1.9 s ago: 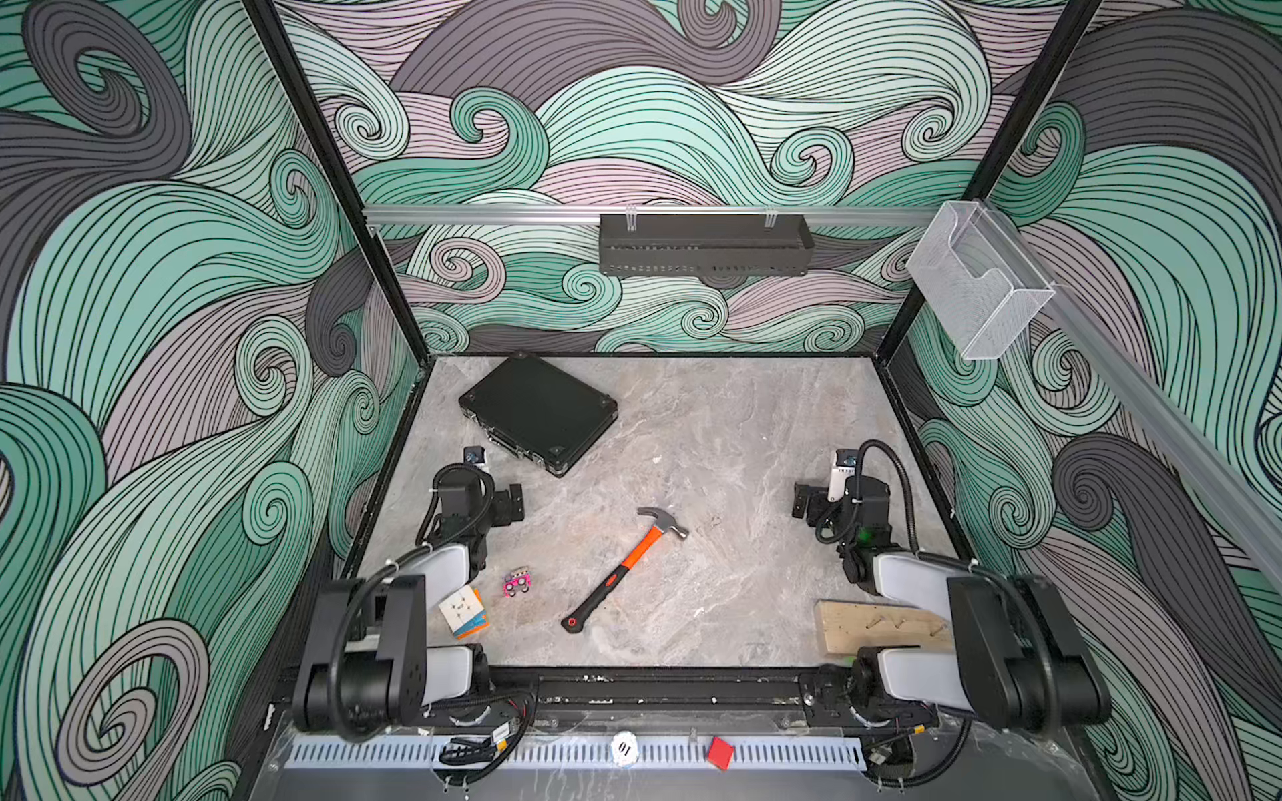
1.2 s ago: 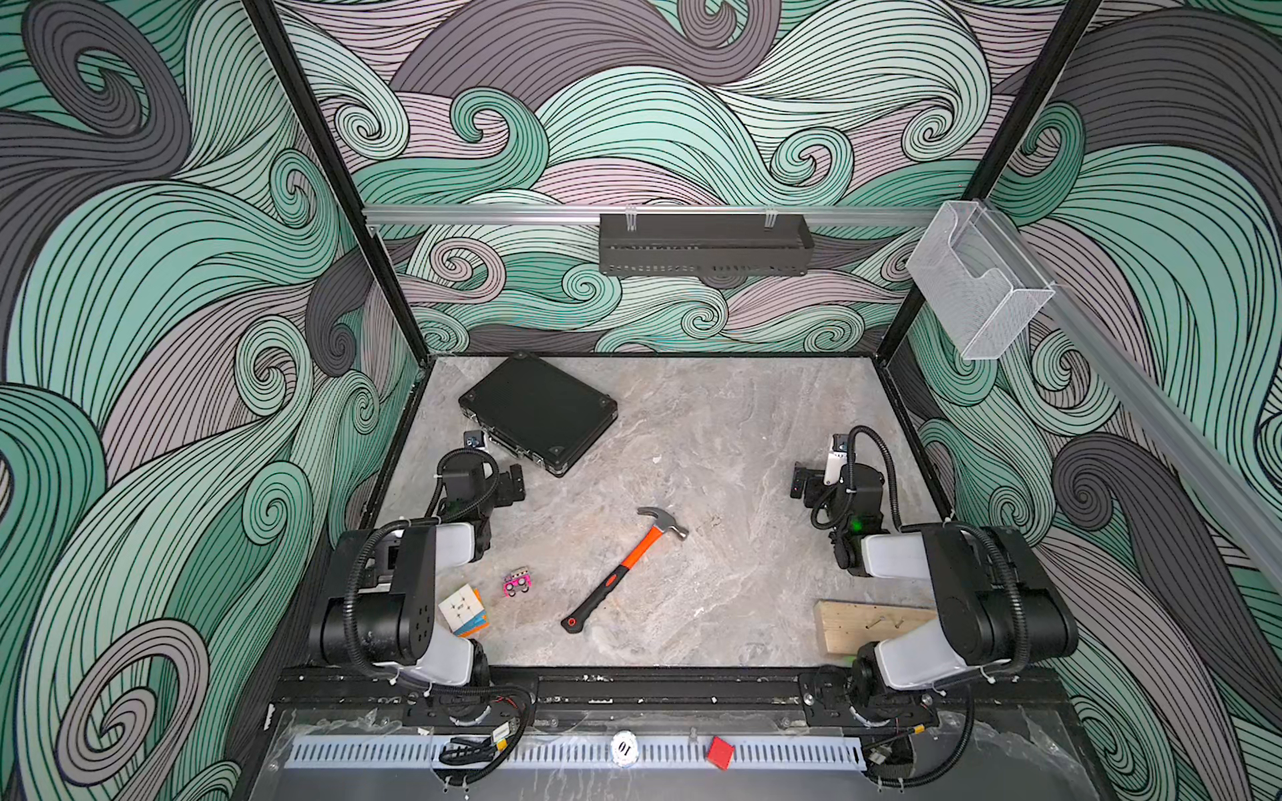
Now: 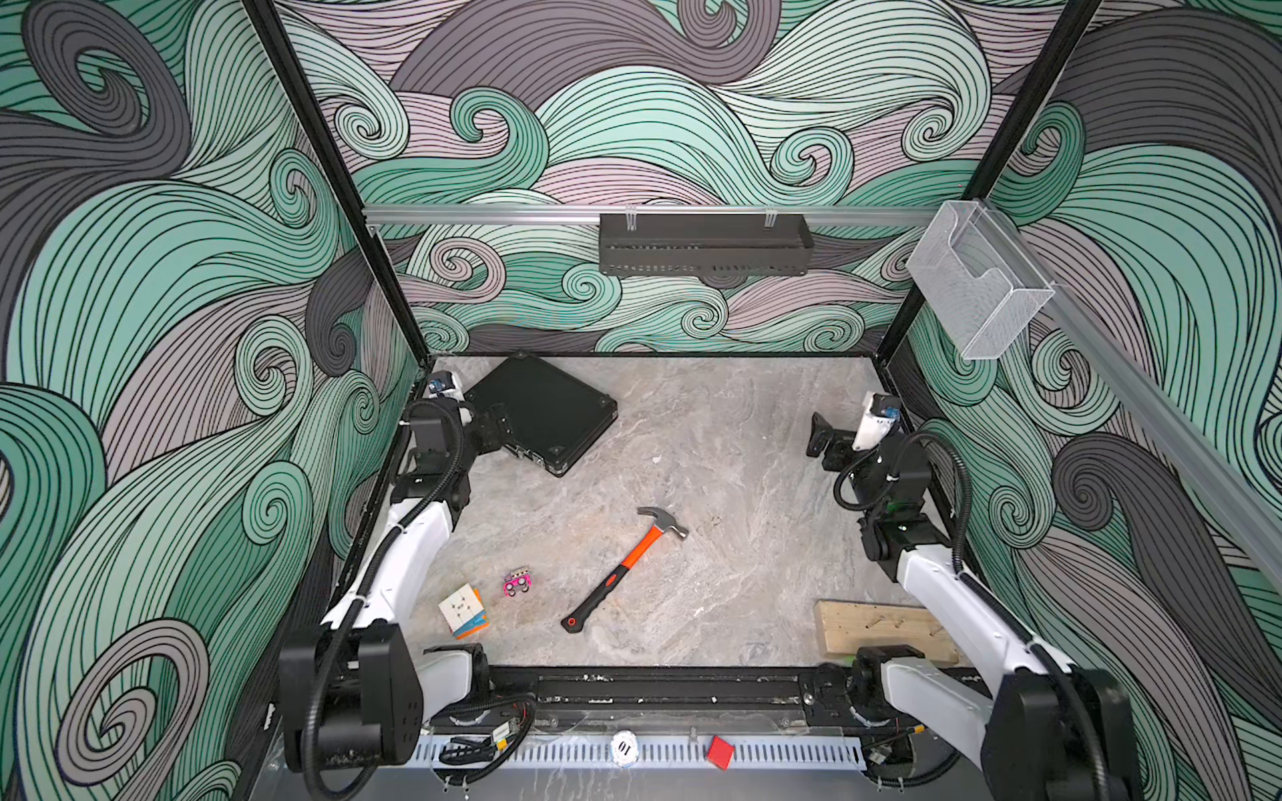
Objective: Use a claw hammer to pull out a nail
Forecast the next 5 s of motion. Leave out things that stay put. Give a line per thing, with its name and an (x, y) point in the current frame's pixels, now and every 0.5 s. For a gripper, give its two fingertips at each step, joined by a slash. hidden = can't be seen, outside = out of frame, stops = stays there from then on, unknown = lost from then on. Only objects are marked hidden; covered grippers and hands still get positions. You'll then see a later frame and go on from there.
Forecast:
claw hammer with orange and black handle: (623, 567) (623, 567) (623, 567) (623, 567) (623, 567) (623, 567) (623, 567) (626, 561) (635, 543) (644, 520) (652, 504)
robot's left gripper: (458, 422)/(506, 408) (560, 462)/(600, 444) (579, 483)/(616, 473) (605, 532)/(643, 539) (619, 540)/(657, 559) (611, 557)/(639, 573) (587, 589)/(612, 602) (601, 588)/(604, 589) (613, 567)/(617, 570) (626, 543)/(630, 545) (631, 528)/(636, 530)
robot's right gripper: (813, 418)/(866, 423) (700, 447)/(737, 459) (696, 425)/(737, 439) (757, 438)/(811, 456) (853, 483)/(908, 521) (857, 488)/(909, 528) (813, 468)/(861, 500) (799, 458)/(844, 489) (791, 456)/(835, 485) (715, 477)/(750, 504) (660, 468)/(683, 497)

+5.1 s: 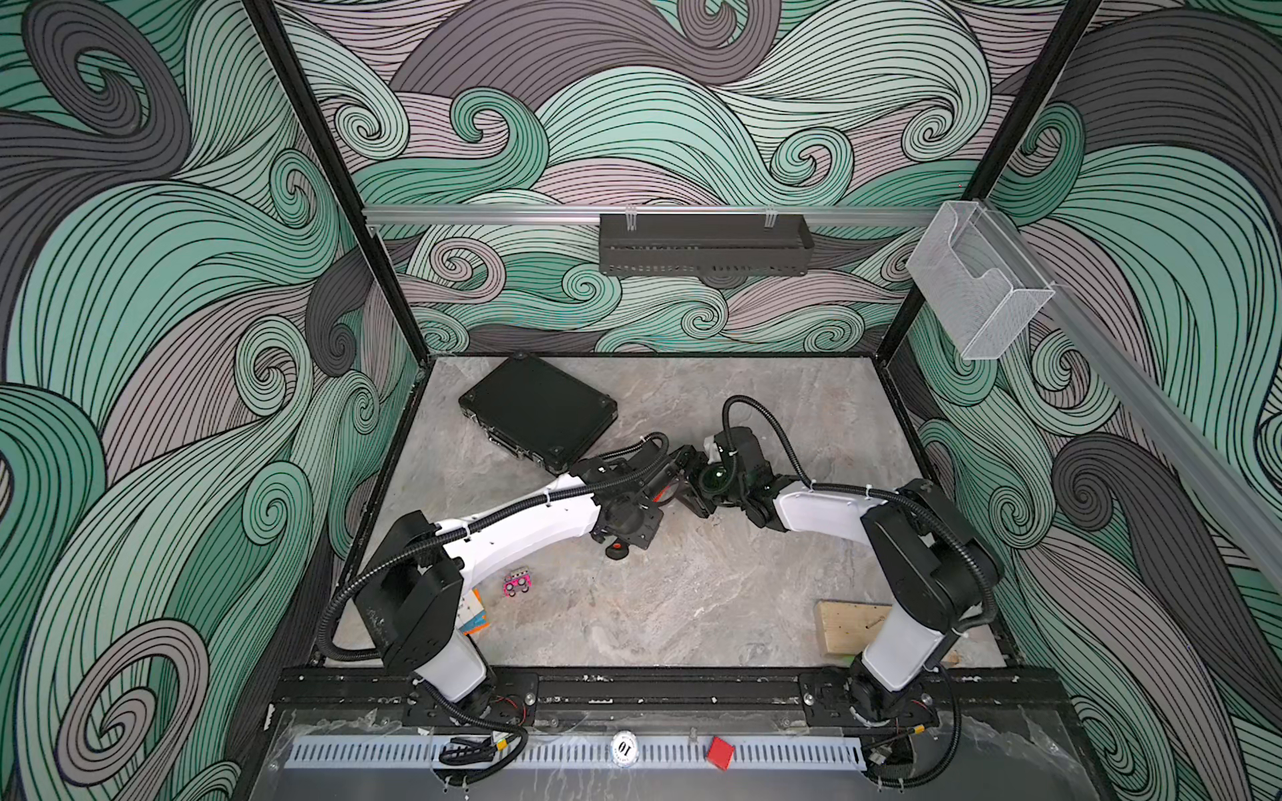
claw hammer with orange and black handle: (653, 501) (659, 489) (655, 481) (658, 464) (659, 429) (657, 405) (659, 394) (658, 412) (651, 430) (631, 435) (642, 424)
robot's left gripper: (633, 524)/(638, 526) (646, 510)/(650, 512) (664, 484)/(667, 485) (598, 442)/(625, 448) (613, 448)/(643, 452) (630, 411)/(660, 417) (642, 388)/(651, 388) (641, 383)/(650, 383) (642, 371)/(650, 373) (627, 375)/(636, 378) (635, 359)/(642, 361)
robot's right gripper: (655, 465)/(675, 494) (647, 472)/(659, 496) (649, 474)/(651, 481) (658, 457)/(659, 465) (663, 413)/(661, 420) (657, 389)/(654, 396) (661, 374)/(657, 382) (643, 369)/(628, 393) (649, 403)/(634, 437) (681, 386)/(670, 416) (661, 411)/(680, 402)

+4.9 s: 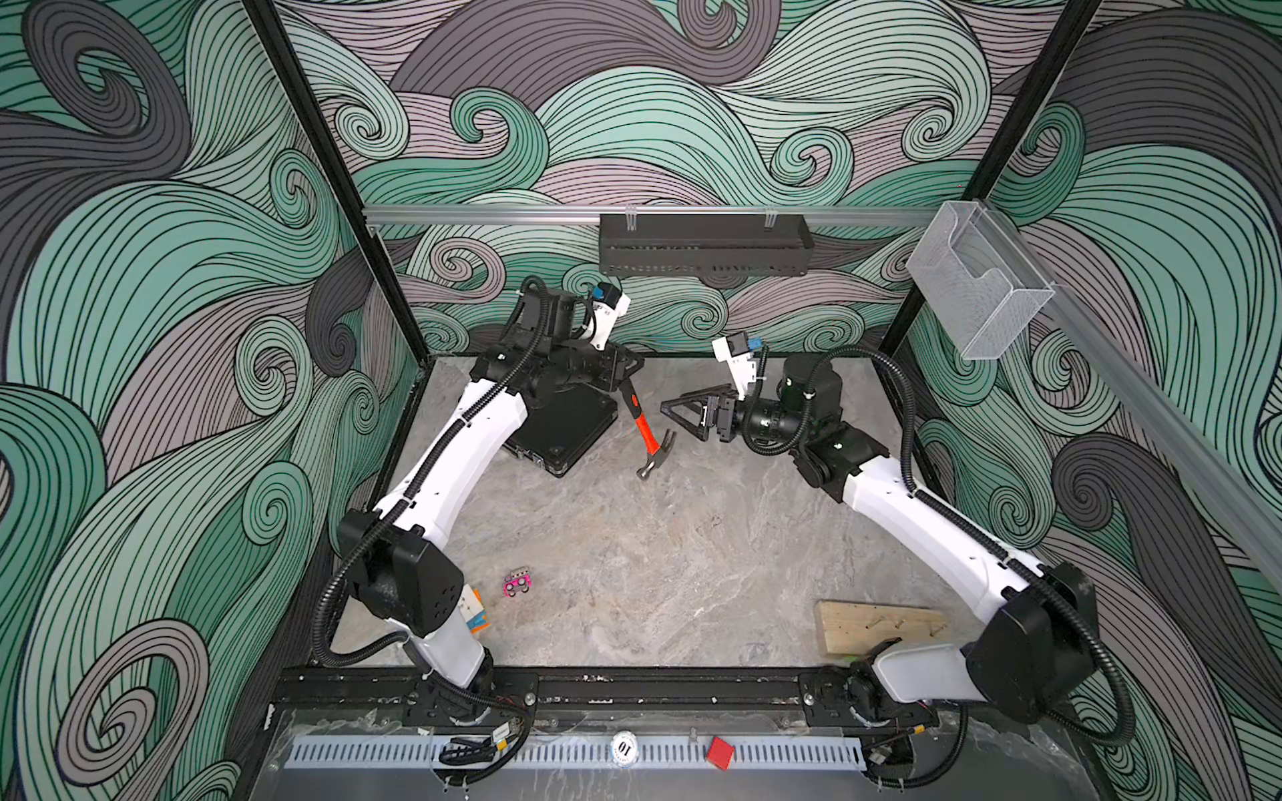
claw hammer with orange and black handle: (641, 423) (649, 434) (657, 445) (663, 455) stops
wooden block with nails: (885, 631) (885, 631) (885, 631) (885, 631) (885, 631) (885, 631) (884, 629) (851, 607) (825, 587) (823, 587) (814, 585)
robot's left gripper: (634, 359)/(642, 361) (642, 361)/(649, 363) (647, 374)/(654, 377) (665, 388)/(672, 391) stops
robot's right gripper: (662, 407)/(680, 400) (649, 421)/(668, 410) (750, 430)/(794, 443) (902, 513)/(949, 565) (947, 577)/(975, 640) (940, 600)/(964, 662) (928, 605)/(946, 666) (884, 560)/(895, 617) (823, 477)/(845, 525) (846, 513)/(879, 562) (823, 533)/(851, 584)

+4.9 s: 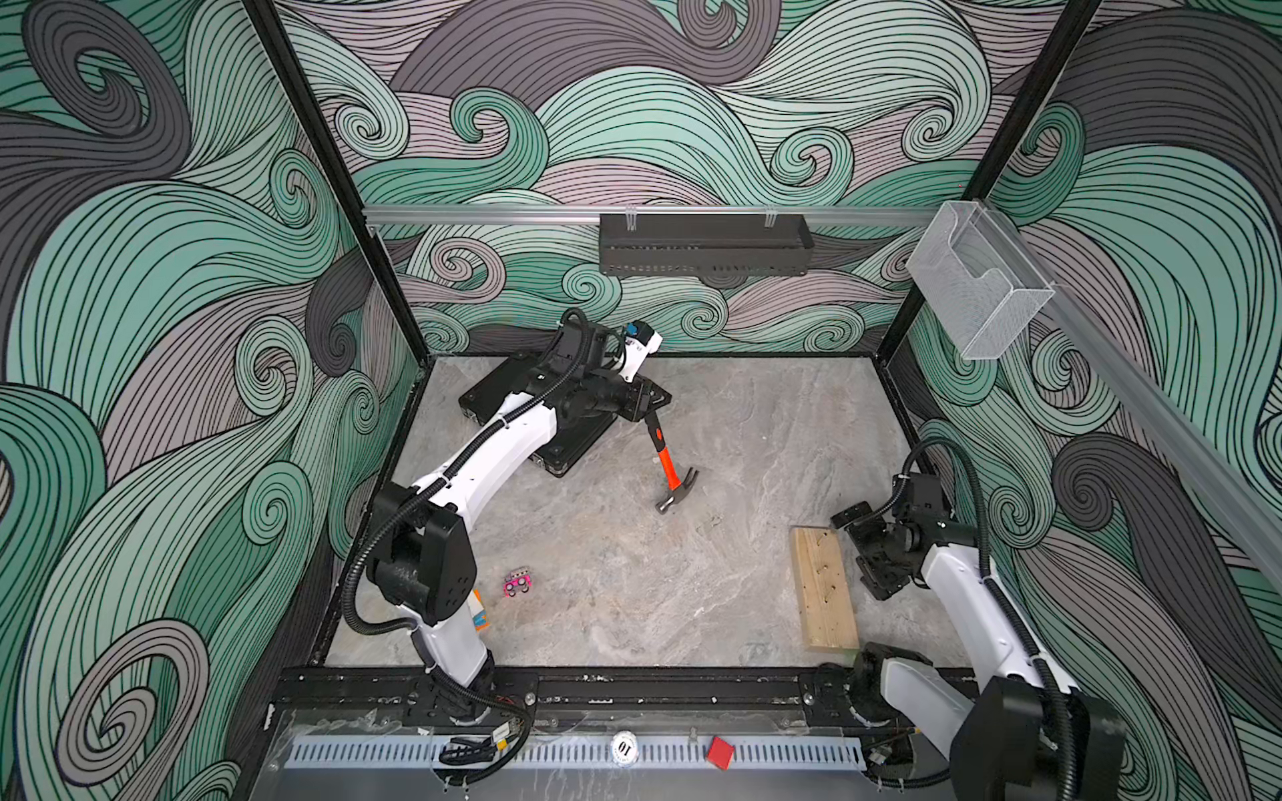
claw hammer with orange and black handle: (665, 457) (663, 459) (662, 457) (661, 457) (661, 459) (653, 457) (633, 455) (630, 469) stops
wooden block with nails: (823, 587) (789, 581) (781, 581) (775, 581) (769, 575) (745, 551) (717, 518) (717, 516) (717, 518) (704, 514) (696, 509)
robot's left gripper: (664, 395)/(670, 398) (663, 397)/(670, 400) (662, 393)/(668, 396) (661, 396)/(667, 399) (662, 398)/(668, 401) (655, 394)/(662, 398) (630, 393)/(638, 396) (626, 407)/(634, 410) stops
robot's right gripper: (831, 526)/(860, 577) (784, 512)/(803, 562) (793, 476)/(818, 527) (804, 550)/(839, 602) (798, 580)/(826, 637) (760, 539)/(778, 592) (743, 500)/(764, 548) (742, 485)/(782, 516) (730, 512)/(770, 541) (704, 507)/(738, 539) (701, 481)/(737, 507)

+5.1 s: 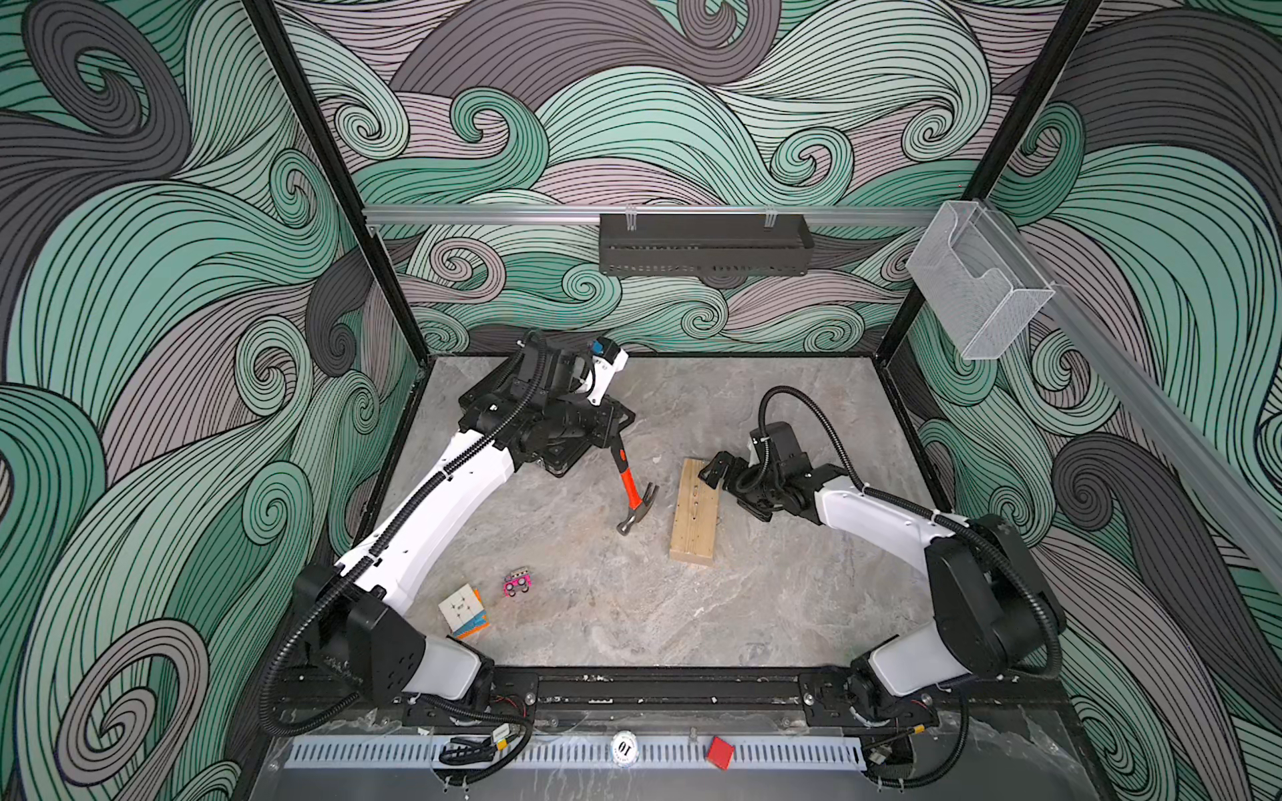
claw hammer with orange and black handle: (627, 479) (627, 479) (627, 479) (625, 477) (626, 462) (627, 455) (636, 449) (663, 443) (671, 453) stops
robot's left gripper: (626, 414)/(634, 417) (625, 414)/(633, 417) (625, 413)/(632, 416) (624, 412)/(631, 416) (627, 404)/(634, 408) (614, 384)/(623, 384) (622, 383)/(630, 384) (652, 364)/(657, 367) (662, 368)/(666, 371) stops
robot's right gripper: (699, 476)/(736, 500) (689, 479)/(725, 502) (675, 471)/(710, 494) (676, 470)/(713, 492) (684, 425)/(722, 432) (636, 432)/(669, 422) (618, 439)/(653, 421) (652, 426)/(663, 409) (645, 412)/(648, 401) (642, 412)/(644, 405) (635, 413)/(637, 409)

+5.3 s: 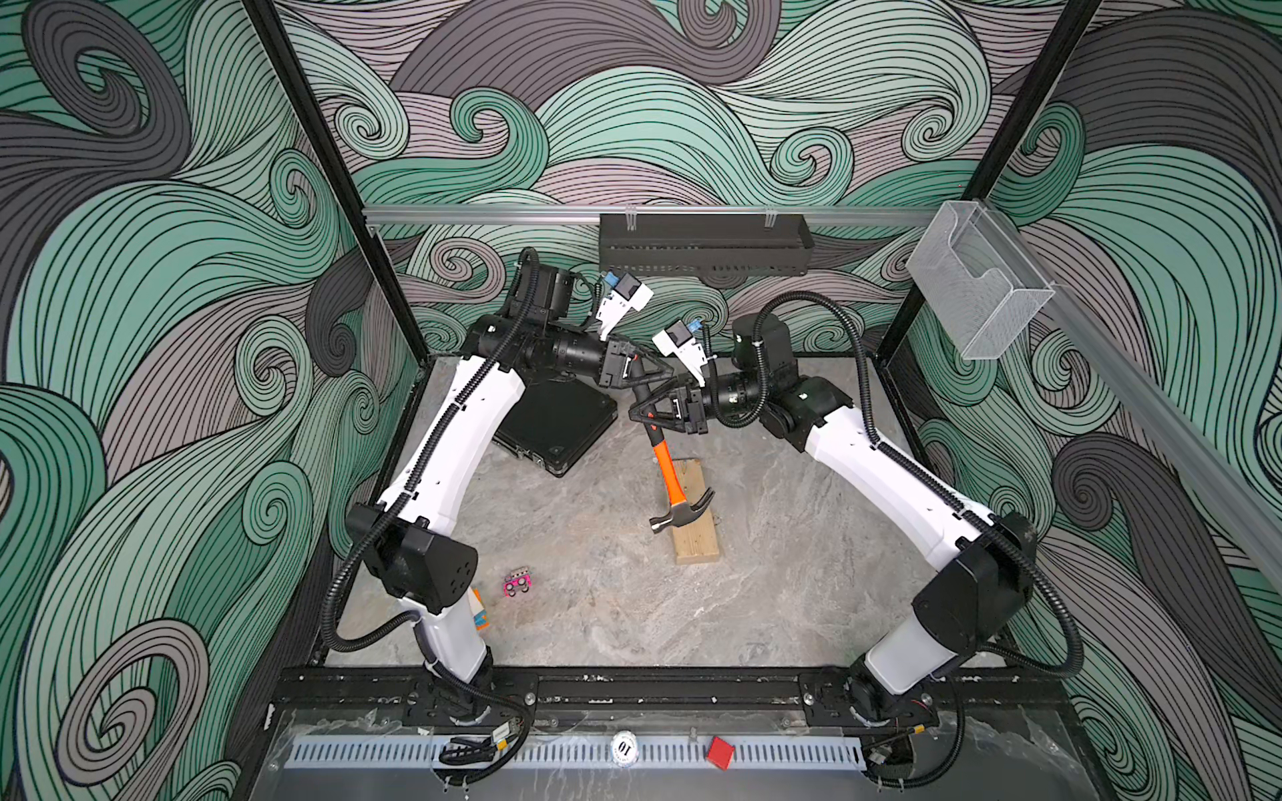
claw hammer with orange and black handle: (665, 463) (665, 463) (663, 457) (666, 453) (679, 447) (698, 436) (707, 434) stops
robot's left gripper: (670, 371)/(672, 373) (670, 371)/(673, 373) (666, 364)/(670, 366) (646, 353)/(660, 359) (609, 379)/(633, 387) (622, 405)/(654, 416) (653, 426)/(685, 437) (657, 422)/(688, 434) (661, 427)/(690, 439) (662, 428)/(692, 440) (666, 441)/(696, 452)
robot's right gripper: (631, 414)/(632, 410) (630, 416)/(632, 412) (631, 410)/(634, 406) (638, 414)/(643, 411) (662, 413)/(669, 411) (695, 391)/(702, 392) (705, 392)/(713, 393) stops

